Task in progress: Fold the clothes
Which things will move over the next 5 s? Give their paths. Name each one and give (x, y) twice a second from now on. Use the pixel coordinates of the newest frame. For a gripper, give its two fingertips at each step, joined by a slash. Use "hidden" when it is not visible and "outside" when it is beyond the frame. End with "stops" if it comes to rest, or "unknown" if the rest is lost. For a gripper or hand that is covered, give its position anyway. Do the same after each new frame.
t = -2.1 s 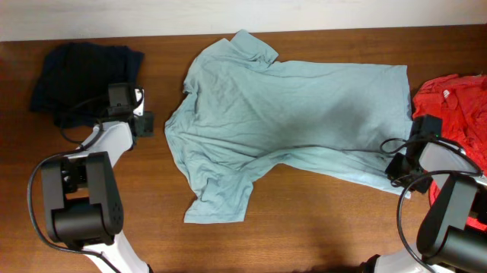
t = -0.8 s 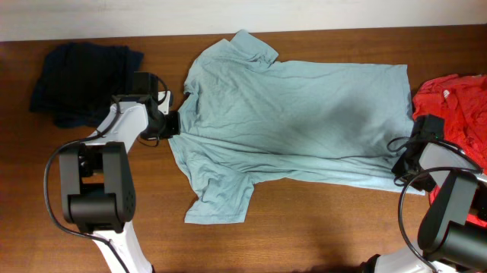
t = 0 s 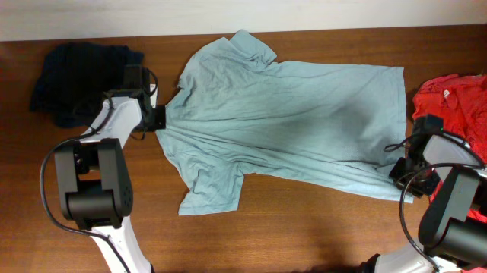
robot's left gripper: (152, 124)/(152, 124) (135, 93)/(157, 90) (155, 132)/(189, 123) (173, 159)/(209, 154) (176, 183)/(210, 177) (175, 197)/(209, 190) (175, 196)/(209, 189) (175, 196)/(209, 189) (175, 210)/(209, 204) (191, 212)/(191, 212) (187, 204)/(187, 204)
robot's right gripper: (406, 192)/(413, 196) (396, 151)/(424, 167) (387, 164)/(414, 180) (379, 179)/(408, 196) (383, 187)/(411, 204) (385, 196)/(409, 212) (389, 197)/(411, 217) (397, 203)/(401, 207) (396, 200)/(399, 203) (393, 198)/(394, 199) (383, 205)/(383, 205)

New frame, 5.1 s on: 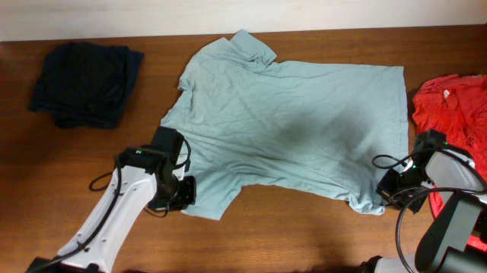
light blue t-shirt: (285, 127) (287, 125) (287, 122) (281, 111) (281, 106) (283, 105) (285, 105) stops
robot's left gripper: (185, 207)/(185, 207) (177, 211)/(177, 211) (178, 163)/(178, 163) (170, 121)/(170, 121) (175, 97)/(175, 97) (196, 92)/(196, 92) (199, 85)/(199, 85) (211, 84)/(211, 84) (216, 78)/(216, 78) (210, 74)/(210, 74) (211, 78)/(211, 78)
robot's right gripper: (384, 205)/(384, 205) (387, 206)/(387, 206) (392, 177)/(393, 177) (396, 160)/(396, 160) (397, 144)/(397, 144) (397, 136)/(397, 136) (395, 133)/(395, 133) (397, 131)/(397, 131) (397, 130)/(398, 130) (405, 128)/(405, 128) (402, 129)/(403, 130)

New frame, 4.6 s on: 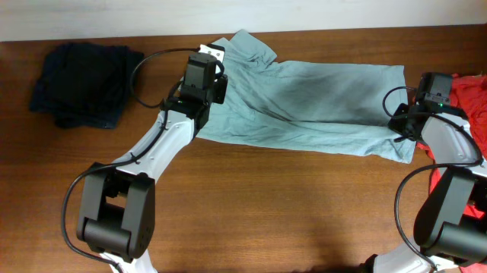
light blue t-shirt: (288, 102) (286, 102) (286, 102) (286, 102) (286, 102) (286, 102) (286, 102) (286, 103) (280, 106) (271, 109) (269, 109)
robot's left gripper: (210, 73)/(210, 73) (203, 77)/(219, 81) (181, 47)/(214, 52) (130, 75)/(159, 68) (156, 114)/(163, 111) (161, 124)/(176, 120) (162, 130)/(180, 126) (170, 136)/(175, 134) (164, 146)/(164, 146) (150, 154)/(150, 154) (133, 158)/(156, 152)
robot's right gripper: (405, 127)/(405, 128) (397, 123)/(411, 130) (384, 101)/(417, 111) (335, 103)/(367, 95) (322, 108)/(353, 96) (320, 115)/(349, 104) (319, 115)/(349, 104) (319, 115)/(349, 104) (320, 116)/(349, 105) (320, 119)/(349, 109) (296, 128)/(317, 111)

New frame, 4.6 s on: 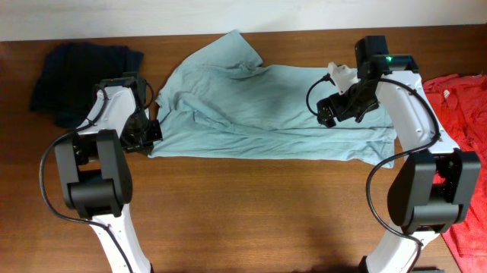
light blue t-shirt: (269, 109) (269, 109) (269, 109) (269, 109) (264, 110) (247, 115) stops
robot's left gripper: (149, 154)/(149, 154) (126, 159)/(159, 150) (126, 159)/(159, 150) (126, 158)/(160, 150) (114, 163)/(150, 156) (93, 169)/(129, 161) stops
robot's right gripper: (318, 121)/(346, 110) (288, 130)/(309, 110) (256, 135)/(272, 111) (257, 135)/(273, 111) (258, 135)/(275, 111) (259, 136)/(275, 112) (258, 137)/(276, 111) (232, 134)/(247, 108) (190, 106)/(194, 102) (184, 125)/(184, 125) (183, 130)/(183, 130)

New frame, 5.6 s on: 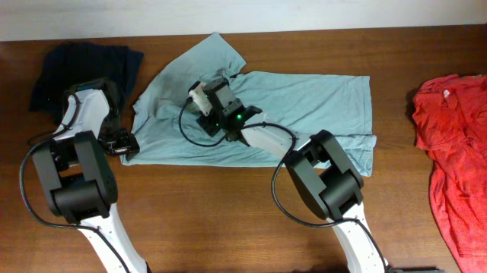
robot's right gripper: (201, 112)/(201, 112) (197, 112)/(198, 112) (185, 127)/(185, 126) (177, 130)/(183, 122) (178, 131)/(185, 120) (178, 131)/(185, 121) (179, 118)/(180, 116) (187, 104)/(189, 102) (197, 93)/(202, 88) (208, 86)/(215, 80) (214, 93)/(225, 84)

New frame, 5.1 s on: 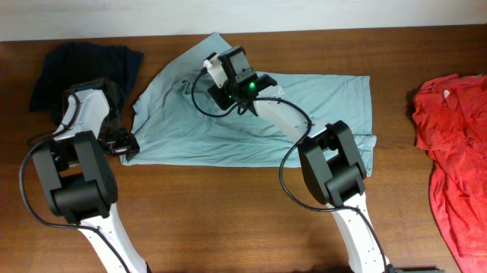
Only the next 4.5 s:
robot's right gripper: (210, 93)/(221, 83) (202, 88)/(213, 78) (203, 95)/(213, 85) (194, 102)/(209, 87) (195, 103)/(209, 89) (200, 99)/(204, 95) (201, 95)/(201, 95) (206, 95)/(206, 95) (209, 95)/(209, 95) (211, 91)/(211, 91)

